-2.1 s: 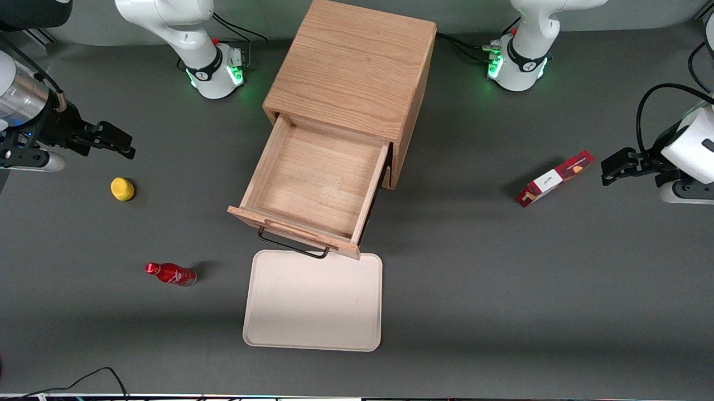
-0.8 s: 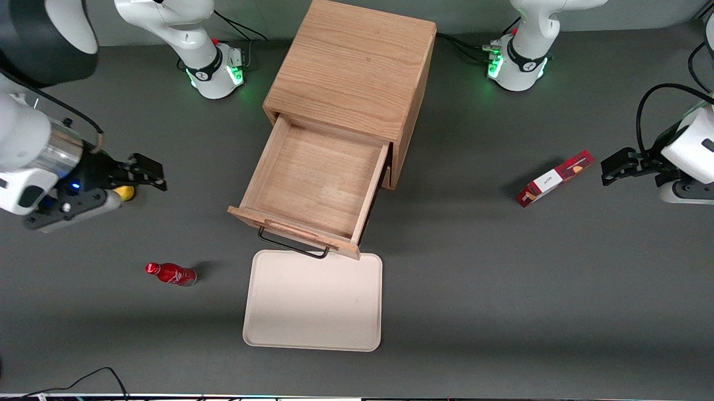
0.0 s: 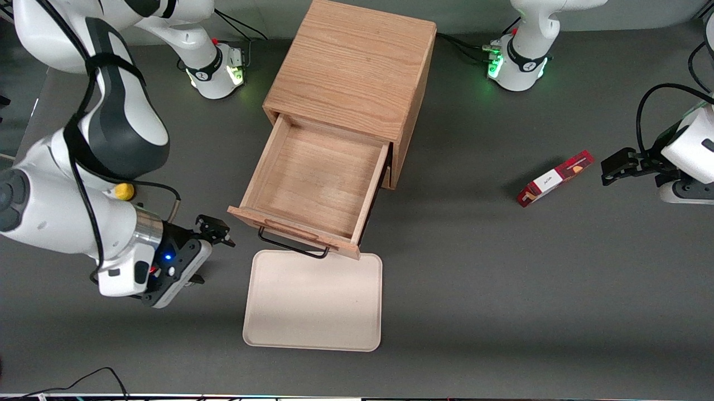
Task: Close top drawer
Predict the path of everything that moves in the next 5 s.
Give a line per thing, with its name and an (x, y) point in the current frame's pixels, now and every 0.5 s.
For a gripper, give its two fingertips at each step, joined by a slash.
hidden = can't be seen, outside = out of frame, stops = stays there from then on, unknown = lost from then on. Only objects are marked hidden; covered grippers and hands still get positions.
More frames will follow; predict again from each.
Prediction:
wooden top drawer: (315, 185) (315, 185) (315, 185) (315, 185) (315, 185) (315, 185) (315, 185) (316, 181) (320, 172) (325, 160) (330, 147)
gripper: (203, 278)/(232, 245) (235, 277)/(257, 242) (253, 268)/(273, 234) (259, 270)/(279, 236) (265, 272)/(284, 239) (269, 275)/(287, 243) (270, 273)/(289, 241) (272, 271)/(290, 239) (279, 261)/(296, 229) (286, 247)/(302, 215) (293, 233)/(309, 201)

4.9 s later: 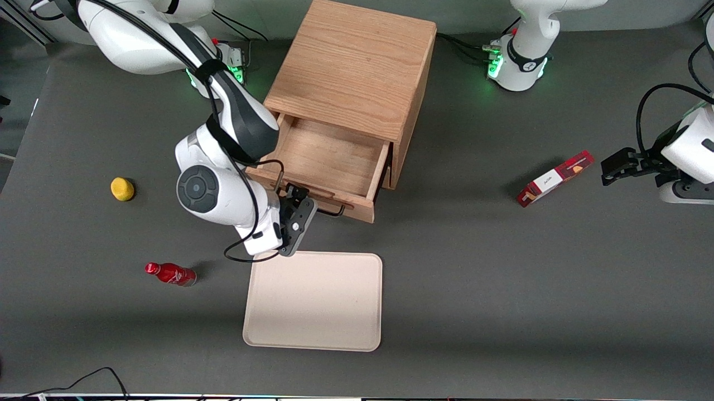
wooden top drawer: (329, 150) (334, 139) (338, 127) (342, 117) (346, 107) stops
gripper: (291, 237)/(307, 205) (297, 223)/(312, 191) (304, 209)/(319, 177) (308, 198)/(323, 166) (313, 186)/(326, 154) (314, 180)/(328, 149) (314, 180)/(328, 148) (312, 175)/(327, 143) (299, 176)/(317, 143) (216, 199)/(246, 170) (110, 173)/(150, 158)

